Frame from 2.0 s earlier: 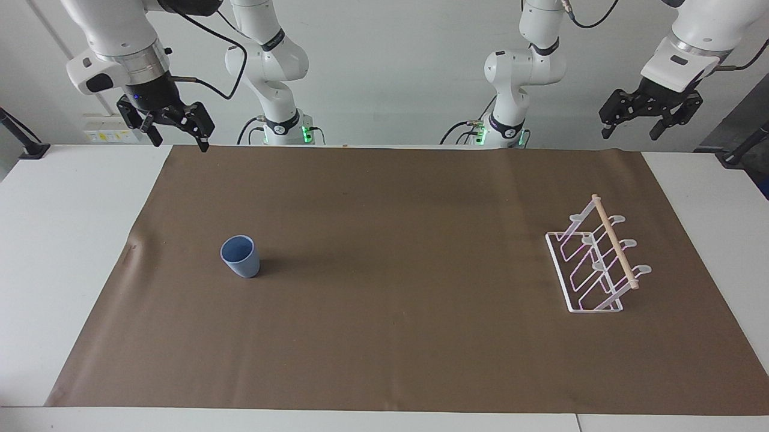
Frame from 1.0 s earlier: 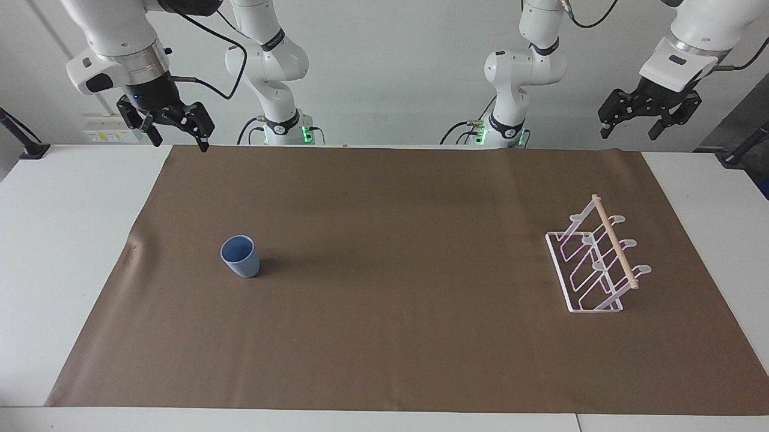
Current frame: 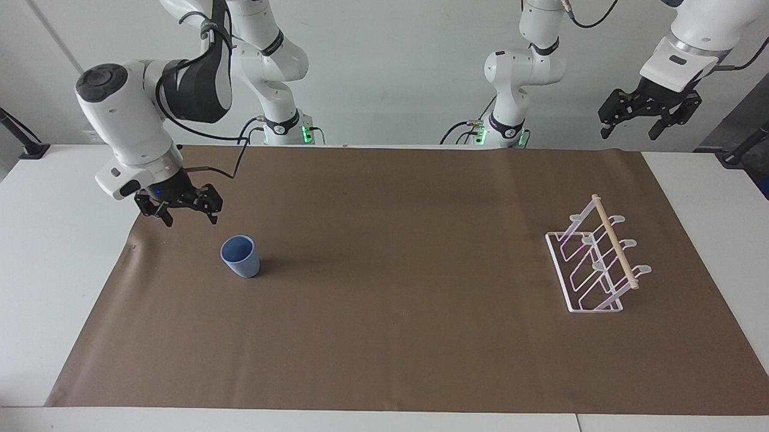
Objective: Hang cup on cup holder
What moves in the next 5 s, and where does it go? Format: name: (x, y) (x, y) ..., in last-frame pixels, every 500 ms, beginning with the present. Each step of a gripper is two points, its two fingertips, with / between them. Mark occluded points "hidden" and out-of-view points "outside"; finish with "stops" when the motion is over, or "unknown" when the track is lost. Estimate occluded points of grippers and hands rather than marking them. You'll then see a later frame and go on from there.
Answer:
blue cup: (240, 256) (240, 256) (240, 256) (240, 256) (249, 247) (265, 231) (298, 200) (315, 186) (339, 177) (358, 167) (375, 159)
robot's left gripper: (607, 135)/(652, 135) (608, 135)/(653, 135) (608, 135)/(653, 135) (608, 135)/(653, 135) (608, 135)/(653, 135) (608, 135)/(653, 135) (598, 135)/(641, 136) (570, 138)/(600, 133) (518, 144)/(531, 130) (481, 151)/(477, 129) (459, 152)/(443, 121)
robot's right gripper: (177, 234)/(217, 231) (194, 258)/(232, 251) (207, 259)/(237, 254) (227, 259)/(229, 259) (232, 251)/(234, 251) (258, 225)/(259, 224) (285, 207)/(286, 206) (305, 193)/(305, 192) (328, 188)/(329, 187) (352, 176)/(352, 175) (365, 169)/(365, 168)

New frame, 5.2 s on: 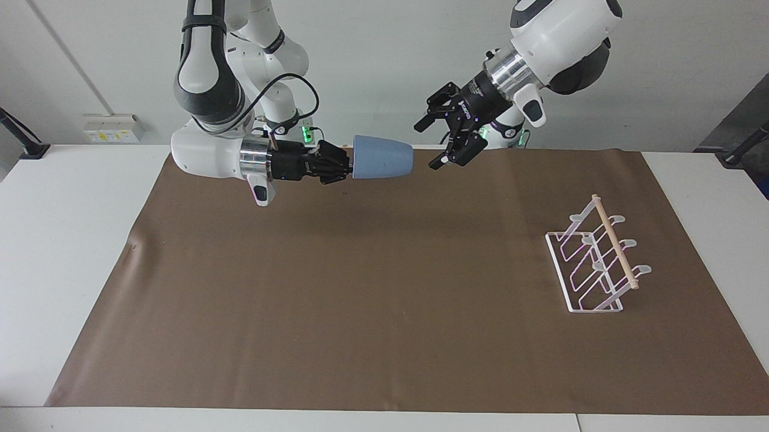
blue cup: (382, 157) (383, 158) (383, 158) (383, 158) (385, 160) (392, 170) (418, 183) (487, 204) (530, 215) (576, 234) (594, 245)
robot's left gripper: (435, 164)/(421, 130) (408, 180)/(396, 144) (395, 177)/(384, 141) (392, 176)/(382, 147) (398, 180)/(388, 154) (411, 190)/(402, 166) (441, 200)/(439, 178) (499, 215)/(499, 195) (556, 232)/(560, 211) (597, 249)/(600, 226) (614, 262)/(618, 239)
robot's right gripper: (368, 169)/(368, 168) (370, 169)/(370, 168) (370, 170)/(371, 169) (370, 169)/(370, 168) (370, 171)/(370, 168) (367, 174)/(368, 166) (330, 193)/(338, 177) (279, 220)/(307, 205) (240, 225)/(278, 216) (197, 210)/(240, 205) (155, 166)/(201, 165)

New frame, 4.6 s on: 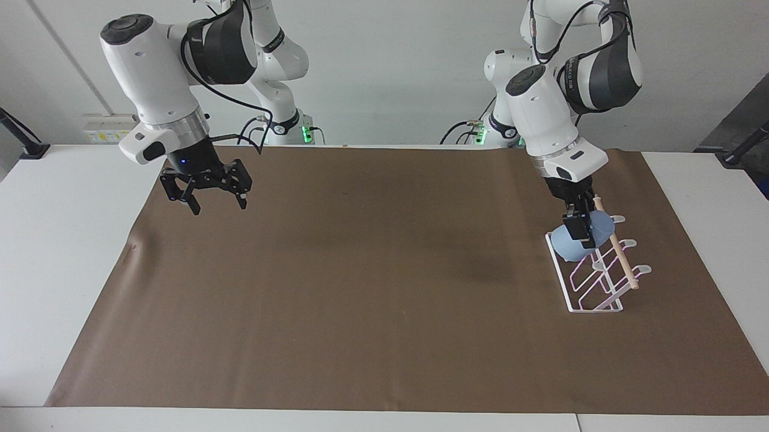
blue cup: (582, 236) (596, 246) (602, 254) (595, 257) (596, 258) (596, 258) (595, 259) (591, 264) (588, 271) (586, 276) (584, 275)
robot's left gripper: (599, 251)/(602, 228) (615, 263)/(619, 240) (608, 267)/(615, 245) (601, 269)/(609, 247) (604, 269)/(611, 247) (604, 269)/(611, 247) (603, 269)/(610, 247) (603, 270)/(610, 246) (602, 270)/(611, 245) (598, 257)/(610, 231) (591, 218)/(607, 194)
robot's right gripper: (190, 204)/(234, 200) (152, 161)/(197, 160) (149, 139)/(190, 146) (156, 146)/(198, 151) (158, 144)/(200, 149) stops

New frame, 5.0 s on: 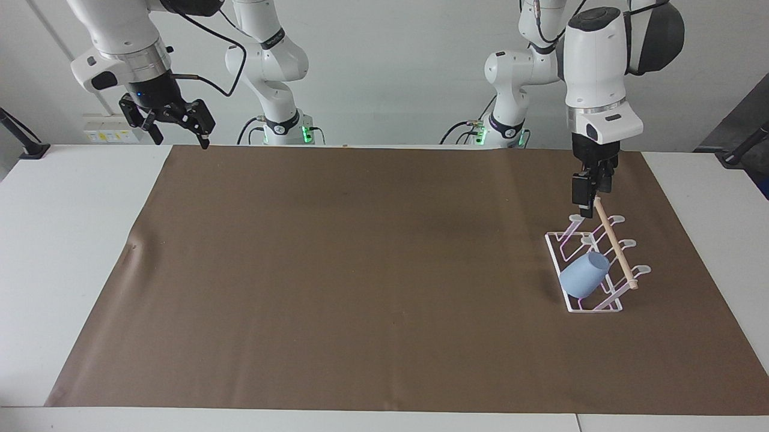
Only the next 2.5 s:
robot's left gripper: (590, 217)/(607, 194) (586, 192)/(620, 176) (602, 146)/(643, 146) (595, 124)/(638, 126) (593, 129)/(638, 130) (593, 139)/(638, 140)

